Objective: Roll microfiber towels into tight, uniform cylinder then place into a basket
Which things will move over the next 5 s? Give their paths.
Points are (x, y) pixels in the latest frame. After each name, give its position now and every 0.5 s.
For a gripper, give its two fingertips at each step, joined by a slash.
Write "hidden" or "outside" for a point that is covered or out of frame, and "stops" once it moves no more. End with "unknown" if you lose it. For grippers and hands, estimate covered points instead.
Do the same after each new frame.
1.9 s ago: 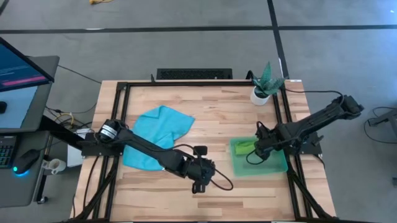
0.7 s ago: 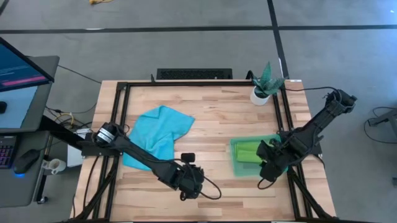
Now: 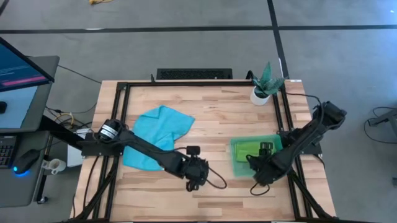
green rolled towel: (255, 152) (258, 142) (256, 142) (255, 142) (255, 142) (256, 142) (255, 145) (255, 150) (256, 154) (256, 156) (257, 157)
green plastic basket: (258, 155) (259, 146) (256, 145) (256, 144) (256, 143) (257, 142) (257, 142) (257, 142) (257, 144) stops
robot's left gripper: (202, 165)/(202, 169) (203, 162)/(202, 166) (201, 163)/(201, 167) (200, 164)/(199, 168) (200, 164)/(199, 168) (200, 164)/(199, 168) (201, 165)/(200, 169) (218, 164)/(217, 168) (229, 151)/(228, 155) (231, 154)/(230, 157) (231, 154)/(230, 158)
robot's right gripper: (260, 166)/(260, 155) (258, 158)/(259, 152) (261, 153)/(262, 150) (257, 155)/(258, 149) (260, 152)/(261, 146) (262, 150)/(262, 149) (261, 151)/(261, 151) (261, 155)/(261, 155) (260, 159)/(260, 159) stops

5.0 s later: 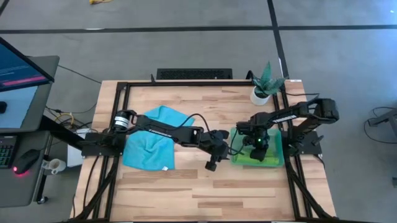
robot's left gripper: (231, 154)/(230, 158) (230, 154)/(229, 158) (228, 154)/(226, 158) (220, 159)/(219, 163) (211, 175)/(210, 180) (184, 176)/(184, 180) (172, 175)/(174, 178) (171, 167)/(172, 170) (171, 165)/(173, 168) (173, 162)/(175, 165) (173, 162)/(176, 164)
robot's right gripper: (260, 161)/(261, 159) (263, 160)/(265, 156) (255, 157)/(257, 153) (247, 160)/(247, 157) (232, 169)/(231, 164) (229, 186)/(227, 181) stops

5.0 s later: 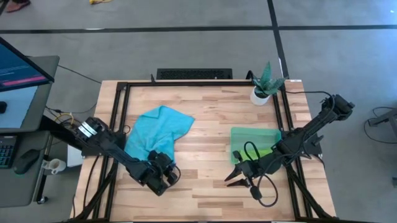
blue microfiber towel: (156, 138) (162, 140) (164, 143) (167, 146) (172, 151) (174, 154) (177, 156) stops
robot's left gripper: (173, 162)/(176, 164) (186, 171)/(188, 174) (187, 170)/(189, 174) (184, 173)/(185, 175) (192, 180)/(192, 180) (194, 176)/(194, 176) (200, 177)/(200, 177) (201, 175)/(202, 177) (194, 173)/(195, 179) (177, 190)/(178, 195) (177, 205)/(177, 209)
robot's right gripper: (227, 187)/(225, 181) (225, 183)/(223, 178) (225, 183)/(223, 177) (225, 183)/(223, 177) (225, 183)/(223, 178) (226, 183)/(224, 178) (226, 183)/(224, 178) (226, 183)/(224, 178) (225, 183)/(223, 178) (219, 190)/(217, 184) (210, 205)/(206, 199)

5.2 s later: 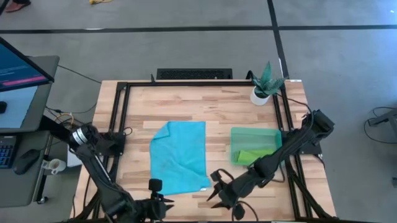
blue microfiber towel: (179, 157) (179, 157) (179, 157) (179, 157) (179, 157) (179, 157) (182, 161) (184, 166) (185, 169) (187, 161) (190, 150)
robot's left gripper: (175, 201)/(175, 205) (180, 196)/(180, 200) (174, 200)/(174, 209) (161, 196)/(162, 204) (157, 189)/(158, 196) (158, 189)/(160, 195) (164, 196)/(164, 196) (171, 210)/(171, 210) (170, 205)/(170, 205) (165, 190)/(165, 190) (173, 174)/(173, 175)
robot's right gripper: (211, 208)/(207, 201) (213, 209)/(206, 198) (210, 207)/(203, 197) (203, 199)/(198, 189) (206, 191)/(203, 181) (207, 185)/(205, 175) (211, 195)/(208, 184) (212, 190)/(212, 185) (213, 197)/(212, 196) (214, 181)/(214, 180) (217, 154)/(217, 153)

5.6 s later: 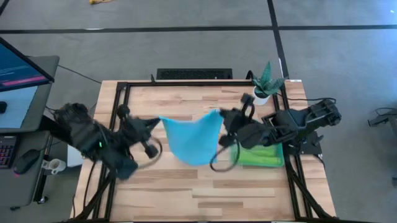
blue microfiber towel: (192, 136) (191, 123) (190, 109) (187, 142) (184, 161) (184, 165) (184, 164) (185, 161) stops
robot's left gripper: (161, 119)/(161, 119) (159, 100)/(159, 100) (159, 95)/(159, 95) (155, 146)/(155, 146) (153, 177)/(153, 177) (155, 181)/(155, 181) (157, 169)/(157, 169) (158, 162)/(158, 162) (160, 153)/(160, 153) (157, 151)/(157, 151) (156, 149)/(158, 151)
robot's right gripper: (218, 110)/(218, 110) (216, 98)/(216, 97) (214, 100)/(214, 99) (209, 154)/(209, 154) (208, 181)/(208, 181) (208, 179)/(208, 179) (203, 161)/(203, 161) (203, 153)/(203, 152) (206, 148)/(206, 147) stops

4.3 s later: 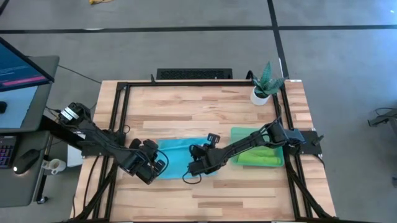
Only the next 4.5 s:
blue microfiber towel: (185, 158) (185, 158) (185, 158) (185, 158) (185, 158) (185, 157) (185, 157) (184, 153) (181, 137) (181, 133)
robot's left gripper: (157, 152)/(157, 152) (156, 151)/(157, 152) (159, 152)/(162, 155) (169, 160)/(171, 165) (170, 162)/(172, 166) (173, 159)/(176, 163) (188, 162)/(190, 165) (182, 157)/(184, 160) (185, 138)/(187, 141) (202, 150)/(204, 153)
robot's right gripper: (205, 145)/(205, 145) (205, 145)/(205, 145) (206, 147)/(206, 146) (207, 148)/(209, 142) (217, 143)/(218, 135) (224, 154)/(227, 147) (217, 166)/(218, 159) stops

